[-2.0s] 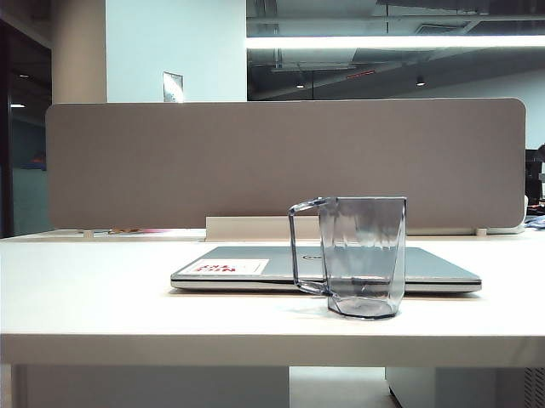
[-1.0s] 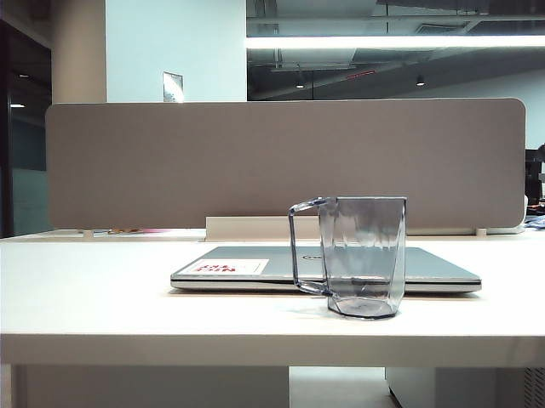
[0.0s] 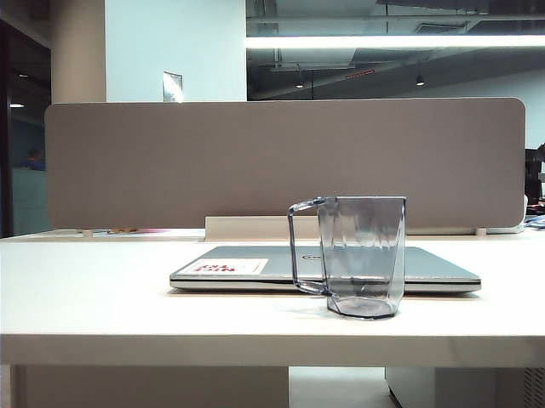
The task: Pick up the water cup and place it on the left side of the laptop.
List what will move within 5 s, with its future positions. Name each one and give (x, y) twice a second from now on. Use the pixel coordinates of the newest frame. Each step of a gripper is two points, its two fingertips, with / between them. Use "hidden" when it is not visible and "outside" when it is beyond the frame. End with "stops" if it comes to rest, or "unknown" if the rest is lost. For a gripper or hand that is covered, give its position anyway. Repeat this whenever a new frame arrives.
clear cup with handle: (356, 257) (356, 257) (356, 257) (356, 257) (356, 257) (361, 257) (367, 257) (370, 257) (368, 254) (371, 248) (313, 150)
robot's left gripper: outside outside (84, 38)/(86, 35) (226, 154)/(231, 151) (275, 239)/(300, 235) (287, 235)/(312, 231) (300, 257)/(324, 255) (292, 239)/(315, 237) (301, 241)/(318, 239) (310, 240)/(315, 239) (266, 138)/(270, 138)

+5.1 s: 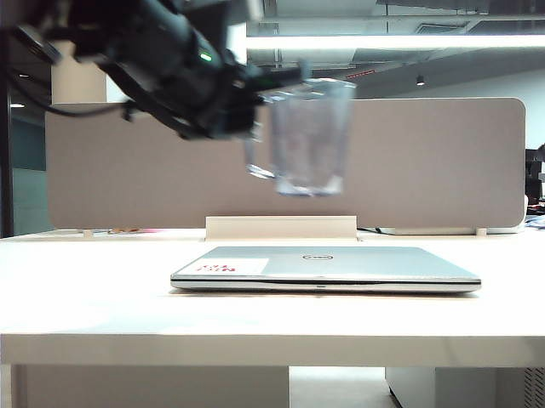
clear cup with handle: (305, 136) (179, 156) (157, 202) (156, 227) (141, 235) stops
robot's left gripper: (251, 132)/(255, 131) (134, 148)/(138, 148) (121, 205)/(125, 205) (116, 215)/(120, 215) (97, 225)/(101, 225) (99, 232)/(103, 232) (91, 244)/(103, 245) (88, 236)/(104, 236) (65, 241)/(80, 242) (59, 150)/(62, 150) outside

